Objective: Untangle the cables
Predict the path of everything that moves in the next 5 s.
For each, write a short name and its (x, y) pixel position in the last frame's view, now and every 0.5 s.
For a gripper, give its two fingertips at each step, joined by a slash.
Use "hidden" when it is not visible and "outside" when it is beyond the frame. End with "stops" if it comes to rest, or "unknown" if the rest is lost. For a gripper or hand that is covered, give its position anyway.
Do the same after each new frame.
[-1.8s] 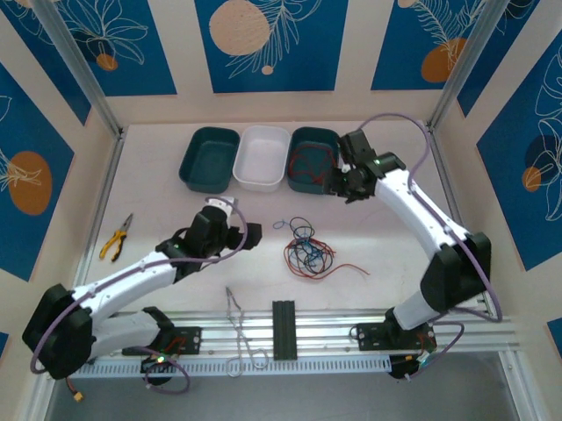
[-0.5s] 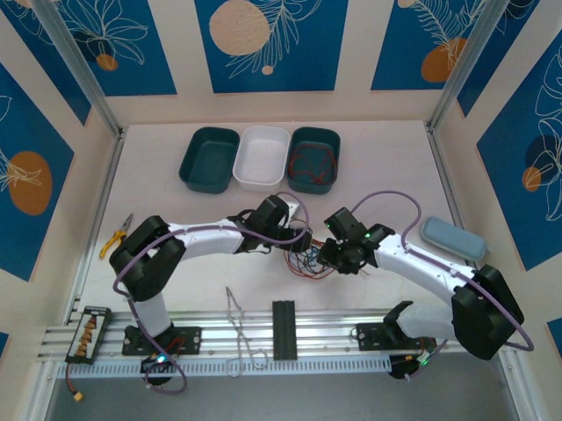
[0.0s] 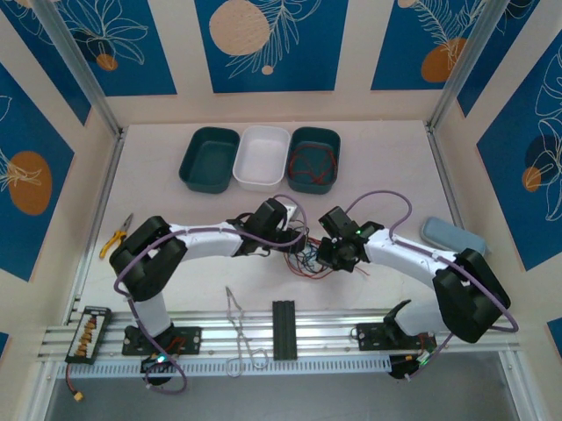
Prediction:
red cable: (307, 257) (294, 241) (282, 210) (283, 170) (300, 143) (318, 129) (317, 140) (315, 151) (311, 158) stops
red cable: (322, 261) (309, 253) (299, 245) (296, 241) stops
black cable: (299, 244) (280, 240) (267, 239) (262, 240) stops
black cable: (306, 251) (292, 243) (280, 238) (275, 237) stops
blue cable: (303, 252) (286, 240) (272, 234) (266, 234) stops
robot's left gripper: (293, 241)/(303, 243) (275, 239)/(279, 240) (246, 235)/(250, 235) (243, 237)/(248, 236) (237, 236)/(251, 235) (222, 232)/(250, 230) (214, 231)/(243, 229) stops
robot's right gripper: (325, 261)/(326, 262) (320, 239)/(320, 239) (300, 196)/(300, 196) (302, 161)/(302, 161) (323, 121)/(323, 121) (344, 106)/(344, 106) (340, 114)/(340, 114) (333, 134)/(333, 134) (324, 152)/(324, 152) (327, 162)/(327, 162) (325, 158)/(333, 159)

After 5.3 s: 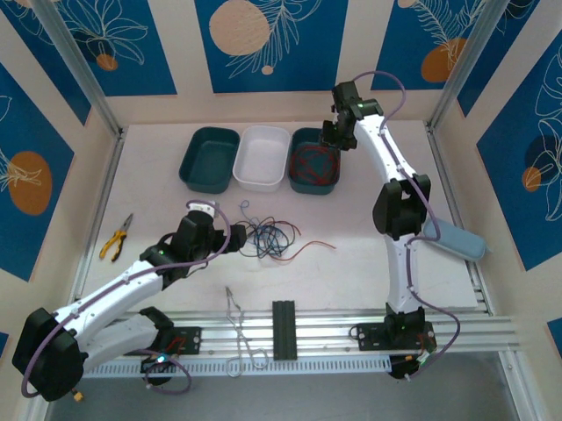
red cable: (296, 240) (296, 240) (296, 240) (296, 240) (296, 241) (296, 243) (294, 242) (292, 242) (296, 244) (301, 235) (301, 217)
robot's left gripper: (211, 231)/(240, 229) (211, 231)/(240, 229) (212, 232)/(241, 229) (213, 233)/(242, 231) (213, 235)/(241, 233) (212, 236)/(241, 234) (212, 236)/(241, 234) (213, 236)/(242, 234) (214, 238)/(243, 236) (225, 234)/(253, 236) (239, 242)/(266, 246)
robot's right gripper: (325, 145)/(335, 146) (317, 170)/(331, 171) (314, 239)/(330, 241) (296, 258)/(311, 261) (290, 254)/(305, 258) (291, 262)/(305, 266) (285, 257)/(300, 261) (285, 257)/(300, 261) (298, 260)/(300, 261) (303, 242)/(303, 242) (303, 220)/(303, 220)

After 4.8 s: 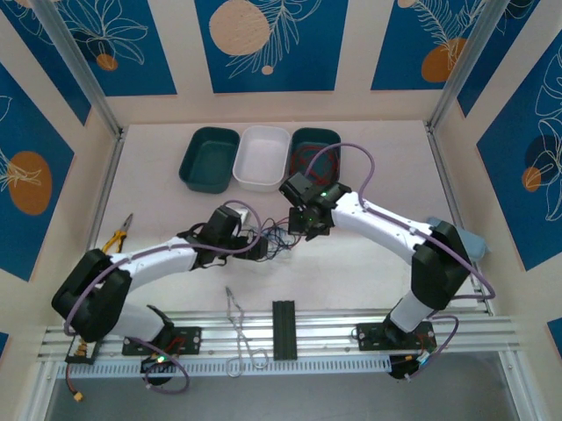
red cable: (301, 226) (301, 203) (299, 181) (320, 150) (334, 127) (324, 142) (315, 158) (315, 163) stops
robot's left gripper: (236, 242)/(263, 246) (241, 240)/(268, 243) (239, 237)/(266, 238) (226, 220)/(256, 221) (209, 221)/(240, 222) (206, 222)/(237, 222) (205, 224)/(236, 225) stops
robot's right gripper: (304, 229)/(304, 229) (300, 199)/(300, 199) (303, 178)/(304, 178) (330, 144)/(331, 144) (343, 109)/(343, 109) (322, 129)/(322, 129) (315, 157)/(316, 157) (313, 172)/(313, 172) (310, 166)/(318, 162) (315, 158)/(323, 156) (319, 163)/(329, 163)

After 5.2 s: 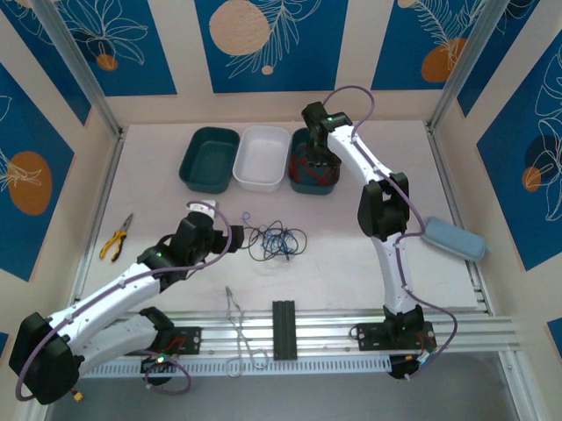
robot's left gripper: (206, 227)/(237, 228) (206, 227)/(237, 228) (206, 228)/(237, 229) (206, 228)/(237, 229) (206, 228)/(237, 229) (207, 228)/(237, 230) (208, 229)/(239, 230) (221, 228)/(248, 229) (237, 237)/(255, 236) (241, 238)/(253, 237) (246, 239)/(251, 239)
robot's right gripper: (319, 164)/(330, 164) (321, 171)/(332, 171) (322, 172)/(324, 172) (311, 168)/(311, 168) (314, 170)/(314, 170) (308, 168)/(316, 168) (311, 161)/(326, 160) (305, 181)/(325, 179) (282, 222)/(298, 220) (274, 221)/(288, 218) (277, 228)/(283, 226)

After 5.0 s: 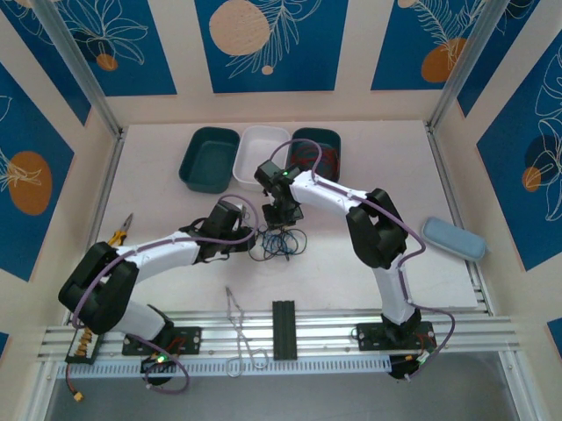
black cable: (266, 243) (260, 239) (234, 232) (194, 227) (192, 215) (211, 181) (234, 143) (249, 139) (263, 158) (263, 163) (263, 164)
black cable: (284, 239) (293, 232) (314, 224) (326, 222) (312, 219) (300, 217) stops
blue cable: (275, 239) (281, 236) (304, 234) (316, 234) (313, 234) (308, 235) (307, 237) (306, 238) stops
robot's left gripper: (246, 239)/(251, 239) (239, 234)/(239, 234) (202, 224)/(202, 224) (170, 218)/(170, 218) (174, 204)/(174, 204) (186, 186)/(186, 186) (216, 133)/(216, 133) (242, 129)/(242, 129) (256, 149)/(256, 149) (252, 154)/(265, 158) (240, 148)/(261, 153)
robot's right gripper: (277, 228)/(283, 226) (297, 214)/(297, 214) (330, 203)/(330, 203) (340, 203)/(340, 203) (329, 202)/(329, 202) (317, 191)/(317, 191) (313, 196)/(313, 196) (311, 198)/(311, 198) (315, 202)/(315, 202) stops

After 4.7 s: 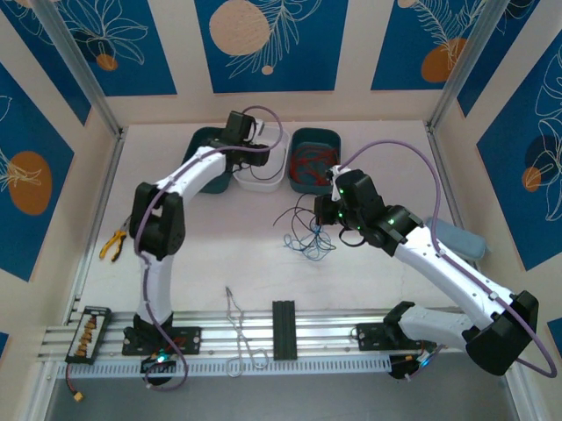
black cable: (303, 219) (298, 219) (292, 215) (287, 210) (292, 203) (327, 196) (350, 195) (352, 191) (314, 164) (276, 138) (249, 131)
blue cable: (310, 242) (306, 241) (301, 239) (296, 236) (293, 230) (280, 226) (261, 223) (247, 222) (249, 226) (251, 229) (252, 231)
robot's left gripper: (248, 150)/(264, 155) (240, 178)/(259, 183) (248, 222)/(265, 230) (272, 221)/(285, 239) (281, 230)/(281, 230) (255, 234)/(255, 234) (227, 227)/(227, 227) (220, 226)/(220, 226) (227, 233)/(227, 233) (229, 240)/(229, 240) (230, 240)/(230, 240)
robot's right gripper: (319, 202)/(319, 202) (314, 201)/(314, 201) (308, 193)/(308, 193) (301, 192)/(301, 192) (308, 191)/(308, 191) (346, 180)/(346, 180) (369, 180)/(369, 180) (366, 178)/(366, 178) (321, 148)/(321, 148) (280, 111)/(280, 111) (254, 113)/(254, 113)

